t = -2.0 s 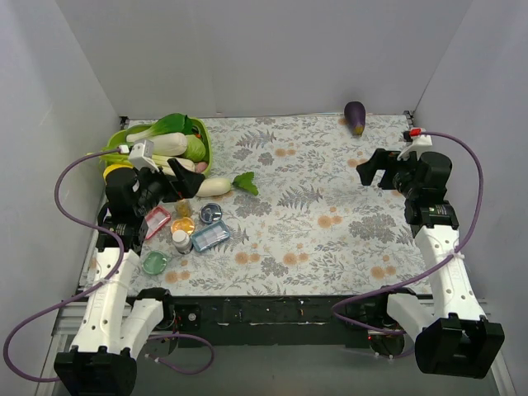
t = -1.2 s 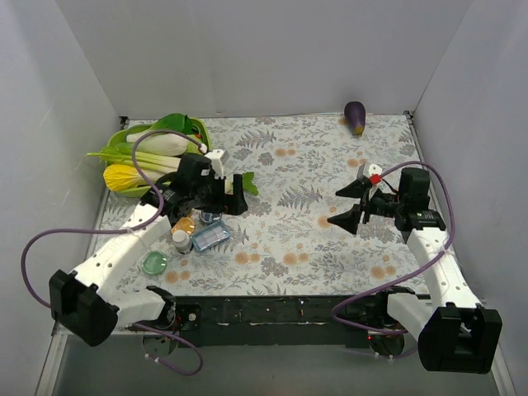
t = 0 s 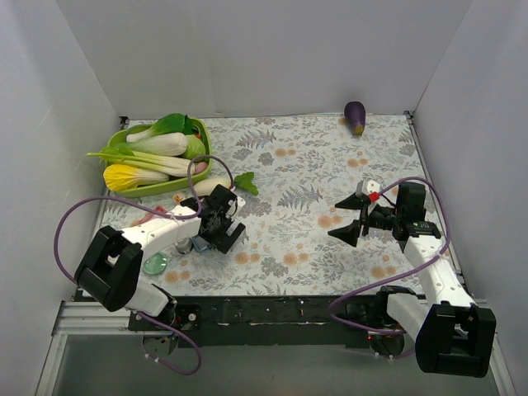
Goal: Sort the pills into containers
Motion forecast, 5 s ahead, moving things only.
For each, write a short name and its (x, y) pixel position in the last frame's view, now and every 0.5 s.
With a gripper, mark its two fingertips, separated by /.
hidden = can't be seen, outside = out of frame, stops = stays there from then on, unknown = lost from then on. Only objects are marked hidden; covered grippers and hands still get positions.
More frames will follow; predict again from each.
blue pill box with clear lid: (210, 236) (210, 236) (219, 236) (261, 232) (299, 205) (318, 197) (327, 204) (327, 203) (326, 204) stops
robot's left gripper: (200, 231)/(223, 248) (200, 227)/(221, 243) (211, 229)/(227, 240) (256, 225)/(272, 234) (295, 204)/(310, 205) (317, 197)/(329, 195) (324, 206)/(334, 203) (325, 205)/(334, 203) (325, 207)/(333, 206) (325, 210)/(331, 212) (323, 210)/(329, 211)
robot's right gripper: (328, 231)/(335, 205) (328, 231)/(335, 205) (328, 233)/(334, 207) (327, 234)/(333, 208) (325, 230)/(327, 209) (320, 220)/(324, 210) (319, 219)/(320, 212) (319, 219)/(319, 214) (319, 222)/(319, 215) stops

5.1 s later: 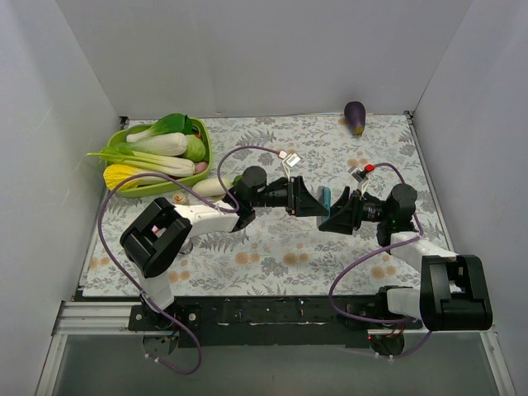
blue pill box with clear lid: (323, 207) (321, 209) (317, 208) (316, 208) (309, 206) (292, 211) (278, 221) (274, 223) (274, 225) (277, 225) (286, 226)
robot's left gripper: (323, 210)/(328, 212) (321, 213)/(326, 214) (314, 212)/(323, 211) (312, 213)/(321, 210) (304, 214)/(316, 209) (283, 216)/(299, 214) (269, 218)/(287, 219) (264, 223)/(282, 225) (265, 222)/(285, 225) (267, 222)/(287, 225) (275, 222)/(294, 222)
robot's right gripper: (319, 225)/(318, 217) (318, 227)/(317, 220) (318, 224)/(318, 218) (316, 225)/(316, 218) (315, 226)/(317, 214) (319, 220)/(325, 206) stops

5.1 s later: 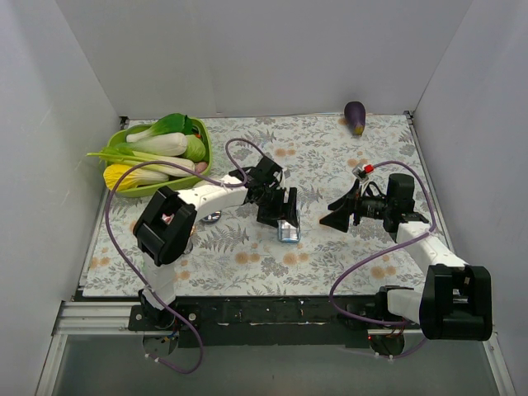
robot's left gripper: (278, 226)/(297, 226) (282, 223)/(301, 220) (265, 221)/(287, 213) (234, 204)/(257, 196) (227, 215)/(249, 207) (225, 219)/(247, 211) (225, 219)/(247, 211) (240, 228)/(258, 223) (264, 234)/(269, 230) (274, 229)/(277, 227) (286, 236)/(289, 234)
robot's right gripper: (320, 219)/(328, 206) (321, 218)/(330, 207) (306, 226)/(319, 213) (288, 220)/(310, 210) (277, 218)/(301, 208) (279, 224)/(302, 213) (280, 222)/(300, 213) (284, 222)/(302, 216) (280, 222)/(295, 220) stops

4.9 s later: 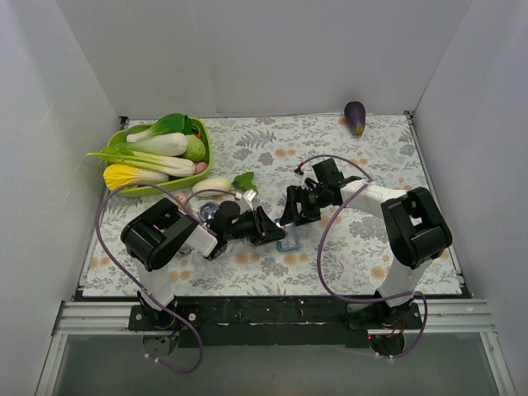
blue pill box with clear lid: (286, 234) (286, 234) (290, 229) (292, 225) (290, 223) (290, 221) (294, 217) (297, 216) (308, 198) (318, 183) (314, 199)
robot's left gripper: (284, 236)/(287, 233) (287, 235)/(290, 233) (293, 230)/(297, 227) (296, 230)/(300, 228) (296, 229)/(301, 226) (297, 228)/(301, 226) (297, 228)/(303, 225) (287, 215)/(299, 210) (232, 201)/(254, 203) (211, 210)/(236, 220) (212, 214)/(237, 225)
robot's right gripper: (280, 223)/(295, 224) (281, 220)/(297, 220) (292, 205)/(306, 196) (298, 229)/(309, 212) (298, 237)/(309, 218) (301, 224)/(312, 209) (307, 210)/(318, 198) (306, 206)/(309, 203) (318, 187)/(318, 187) (326, 167)/(326, 167) (317, 183)/(317, 183)

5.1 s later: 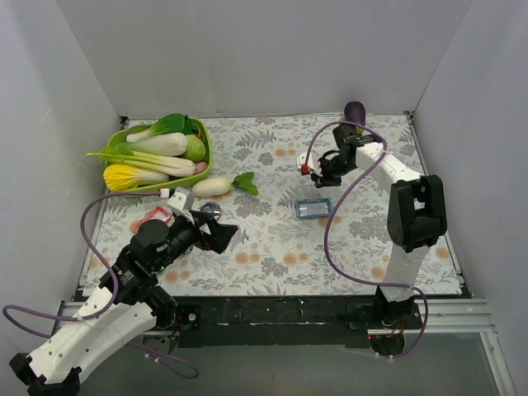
white pill bottle: (182, 242) hidden hidden (182, 242) (182, 242) (182, 242) (182, 242) (182, 242) (205, 236) (260, 239) (296, 236)
robot's left gripper: (212, 214)/(237, 225) (215, 217)/(240, 226) (214, 219)/(241, 225) (199, 208)/(230, 208) (176, 217)/(206, 207) (169, 232)/(196, 217) (169, 247)/(187, 233) (170, 244)/(183, 233) (184, 238)/(194, 231) (254, 242)/(262, 241) (288, 226)/(296, 225)
robot's right gripper: (315, 187)/(315, 186) (316, 189)/(315, 173) (325, 179)/(343, 155) (320, 212)/(331, 186) (320, 231)/(329, 206) (320, 231)/(329, 205) (320, 231)/(329, 205) (320, 231)/(329, 205) (321, 233)/(328, 206) (318, 250)/(319, 222) (312, 244)/(313, 215)

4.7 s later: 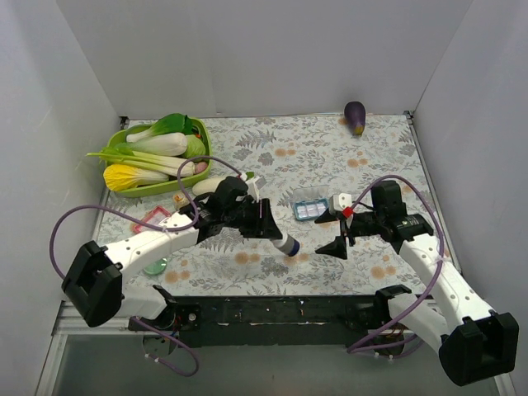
white pill bottle: (285, 243) (302, 231) (312, 223) (311, 237) (310, 243) (310, 242) (309, 241) (311, 243) (313, 237) (314, 235) (314, 242)
robot's left gripper: (272, 236)/(281, 236) (293, 221)/(300, 220) (297, 218)/(304, 216) (276, 219)/(285, 241) (296, 226)/(298, 261) (301, 231)/(304, 254) (298, 233)/(302, 254) (302, 237)/(304, 245) (300, 230)/(307, 228) (288, 238)/(305, 242) (289, 233)/(293, 268)
robot's right gripper: (315, 250)/(314, 222) (306, 244)/(307, 216) (303, 232)/(305, 219) (305, 251)/(301, 233) (305, 256)/(300, 238) (305, 256)/(300, 238) (305, 254)/(300, 236) (305, 255)/(301, 238) (306, 244)/(305, 228) (308, 241)/(309, 225) (310, 254)/(307, 236)

